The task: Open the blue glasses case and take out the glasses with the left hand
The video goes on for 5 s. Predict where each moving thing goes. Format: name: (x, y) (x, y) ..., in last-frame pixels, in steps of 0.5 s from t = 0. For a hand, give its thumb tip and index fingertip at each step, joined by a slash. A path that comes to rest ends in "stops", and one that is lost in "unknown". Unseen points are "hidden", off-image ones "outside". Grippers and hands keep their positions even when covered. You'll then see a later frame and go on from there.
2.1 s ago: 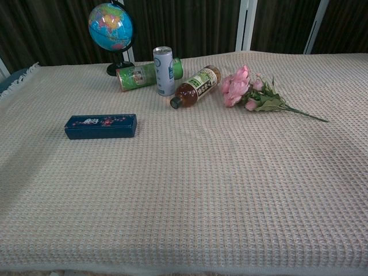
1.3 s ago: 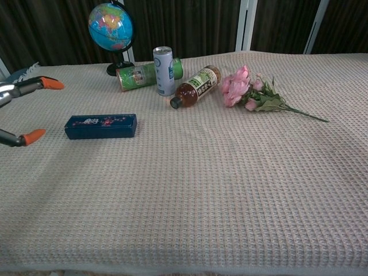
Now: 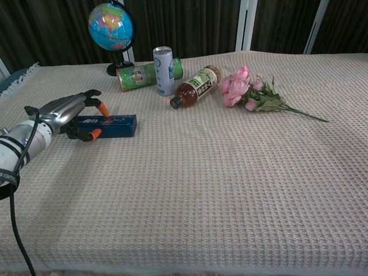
blue glasses case: (101, 126) (103, 125) (103, 128) (108, 124) (108, 127) (108, 127) (105, 129) (90, 141) (73, 162) (82, 175) (102, 178)
wire-rimmed glasses: hidden hidden hidden hidden hidden hidden hidden hidden hidden (101, 165) (115, 161)
left hand: (100, 130)/(108, 117) (99, 122)/(110, 117) (102, 115)/(109, 113) (114, 116)/(121, 89) (101, 99)/(110, 99) (74, 117)/(88, 118) (64, 128)/(77, 129) (60, 147)/(73, 150) (65, 176)/(83, 174) (89, 190)/(115, 177) (116, 183)/(141, 169)

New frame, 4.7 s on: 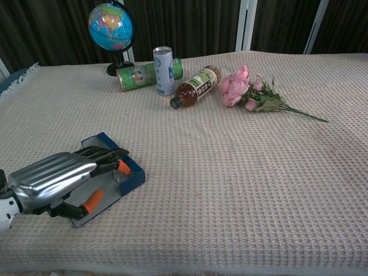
blue glasses case: (90, 178) (110, 178) (125, 169) (127, 168) (127, 168) (127, 168) (127, 168) (126, 168) (125, 167) (125, 164) (122, 154)
wire-rimmed glasses: (108, 164) (120, 160) (125, 153) (126, 153) (126, 153) (126, 153) (126, 153) (126, 153) (127, 152) (128, 148) (126, 137)
left hand: (102, 190)/(130, 174) (125, 178)/(149, 165) (132, 158)/(152, 145) (134, 150)/(151, 135) (124, 139)/(134, 125) (124, 140)/(132, 130) (123, 141)/(131, 134) (124, 142)/(131, 136) (126, 140)/(133, 135) (128, 136)/(135, 131) (126, 125)/(132, 119)

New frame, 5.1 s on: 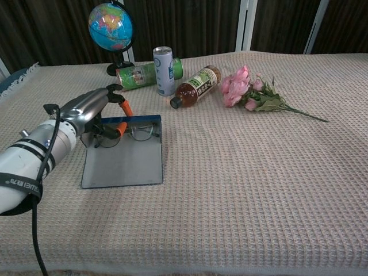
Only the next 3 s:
blue glasses case: (122, 152) (121, 144) (120, 143) (115, 132) (105, 133) stops
wire-rimmed glasses: (126, 135) (124, 129) (125, 170) stops
left hand: (125, 122)/(131, 117) (124, 114)/(129, 108) (122, 114)/(127, 108) (116, 103)/(121, 97) (105, 112)/(110, 106) (96, 123)/(102, 89) outside

